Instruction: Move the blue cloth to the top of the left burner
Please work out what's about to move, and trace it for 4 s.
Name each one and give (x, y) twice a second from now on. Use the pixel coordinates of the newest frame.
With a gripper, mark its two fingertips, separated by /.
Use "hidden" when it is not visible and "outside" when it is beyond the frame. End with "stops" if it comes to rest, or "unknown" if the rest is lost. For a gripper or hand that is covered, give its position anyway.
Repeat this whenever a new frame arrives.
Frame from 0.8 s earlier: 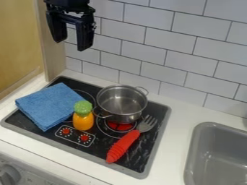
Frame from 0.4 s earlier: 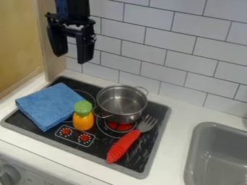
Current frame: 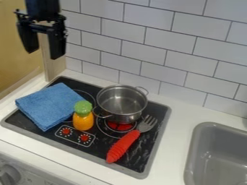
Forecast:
blue cloth: (51, 105) (51, 105) (51, 105) (51, 104) (56, 99) (71, 96) (80, 93) (85, 90) (88, 88)
black robot gripper: (33, 52)/(56, 58) (27, 71)/(49, 79) (25, 89)/(46, 97) (26, 98)/(47, 106) (31, 95)/(51, 104) (49, 92)/(69, 100) (61, 88)/(80, 97) (65, 85)/(84, 94) (69, 84)/(88, 92)

